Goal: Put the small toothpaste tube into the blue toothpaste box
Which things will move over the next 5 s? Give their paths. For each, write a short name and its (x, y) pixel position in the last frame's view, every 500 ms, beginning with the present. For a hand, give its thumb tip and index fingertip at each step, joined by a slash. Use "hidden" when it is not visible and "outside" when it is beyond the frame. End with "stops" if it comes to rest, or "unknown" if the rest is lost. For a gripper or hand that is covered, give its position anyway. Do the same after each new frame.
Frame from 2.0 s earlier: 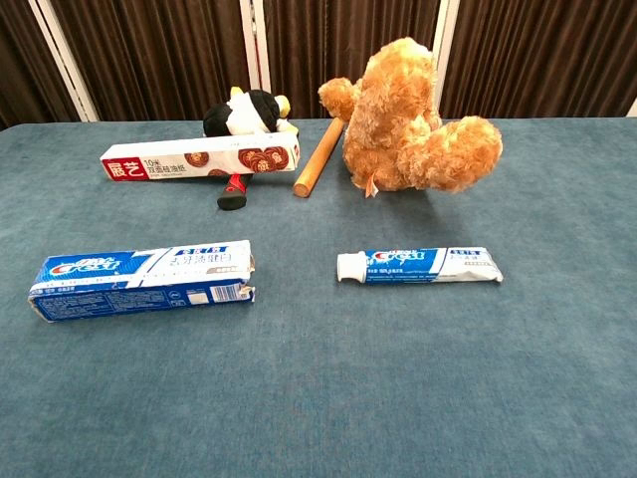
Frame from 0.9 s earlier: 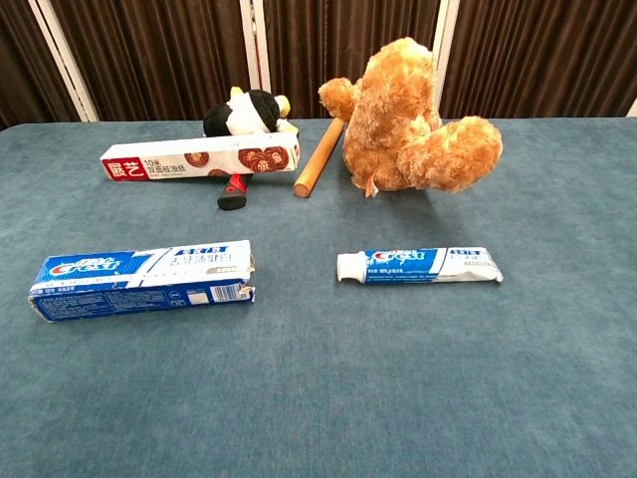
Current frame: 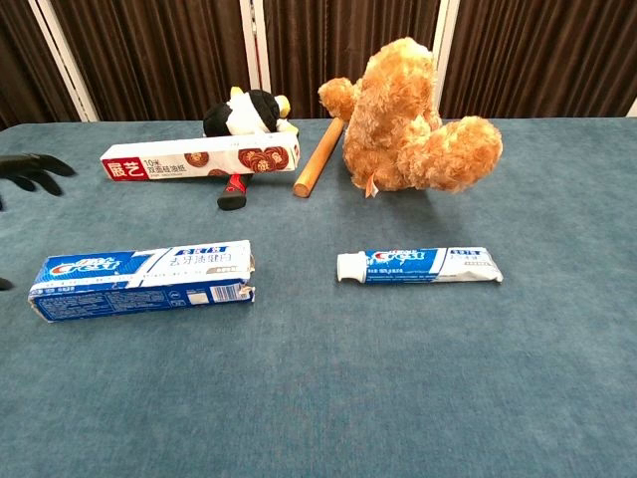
blue toothpaste box: (142, 280) (142, 281) (139, 282) (121, 223) (73, 107) (51, 79) (40, 67) (39, 66) (39, 67) (46, 71) (94, 85)
small toothpaste tube: (419, 266) (419, 266) (419, 266) (419, 266) (419, 266) (419, 266) (419, 266) (419, 267) (423, 269) (446, 253) (512, 168)
left robot hand: (10, 286)/(73, 173) (101, 313)/(148, 241) (111, 309)/(136, 254) (90, 254)/(119, 195) (46, 148)/(72, 82) outside outside outside outside outside (53, 127)/(61, 55)
right robot hand: outside outside outside outside outside (501, 267)/(458, 221) (477, 266)/(438, 222) (461, 277)/(426, 235) (463, 290)/(435, 253) (484, 269)/(464, 236) (563, 189)/(537, 147)

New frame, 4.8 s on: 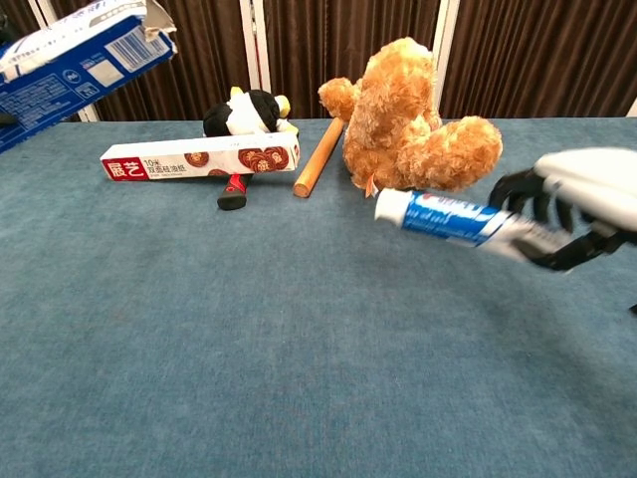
blue toothpaste box: (58, 77) (147, 98) (234, 97) (279, 79) (304, 58) (338, 48) (356, 39) (375, 29) (404, 18) (422, 10) (432, 8)
small toothpaste tube: (472, 225) (571, 82) hidden hidden hidden hidden hidden hidden hidden hidden hidden
left robot hand: (15, 119)/(20, 48) (110, 138)/(122, 66) (196, 141)/(208, 70) (242, 124)/(249, 54) (267, 103)/(271, 32) (304, 93)/(306, 21) (323, 81)/(321, 12) (342, 70)/(338, 3) (373, 52)/(368, 0) (394, 38)/(389, 0) (409, 30)/(403, 0)
right robot hand: (515, 243)/(494, 207) (635, 108)/(602, 58) outside outside outside outside outside outside outside outside outside

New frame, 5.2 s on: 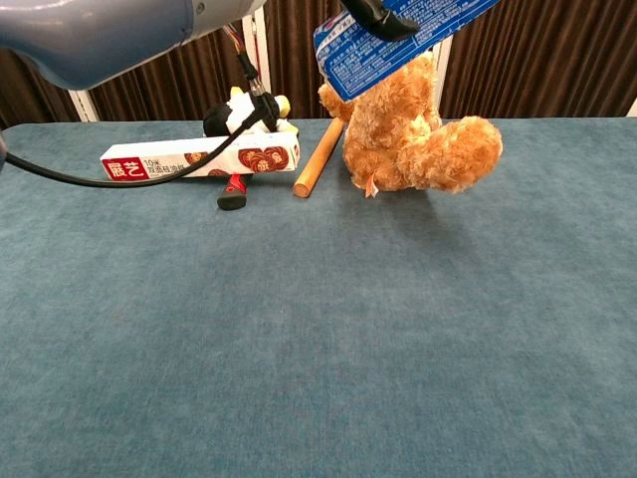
blue toothpaste box: (438, 7) (447, 21) (452, 17) (437, 8) (433, 3) (451, 3) (379, 2) hidden hidden (239, 16) (241, 88)
left robot hand: (417, 27)/(410, 0) (424, 48)/(416, 0) (431, 42)/(422, 0) (434, 15)/(425, 0) (443, 1)/(435, 0) (444, 6)/(446, 0) outside outside outside outside (194, 151)/(209, 86)

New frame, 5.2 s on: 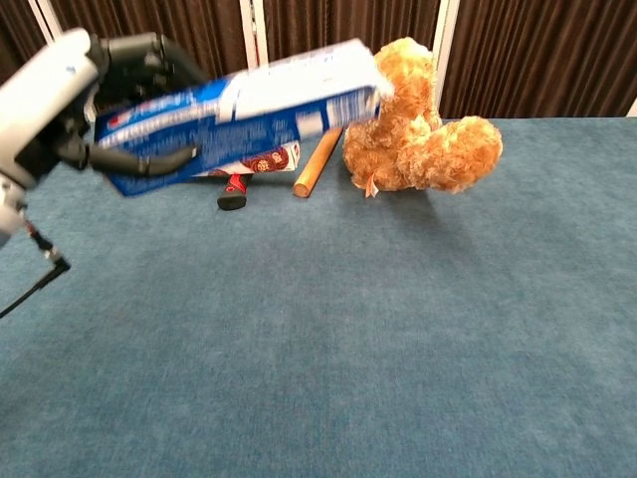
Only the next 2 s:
blue toothpaste box: (242, 116) (232, 214) (226, 270) (222, 282) (222, 282)
left robot hand: (194, 151)/(209, 86) (194, 237)/(211, 182) (180, 297)/(205, 221) (100, 279)/(134, 153) (15, 214)/(46, 76)

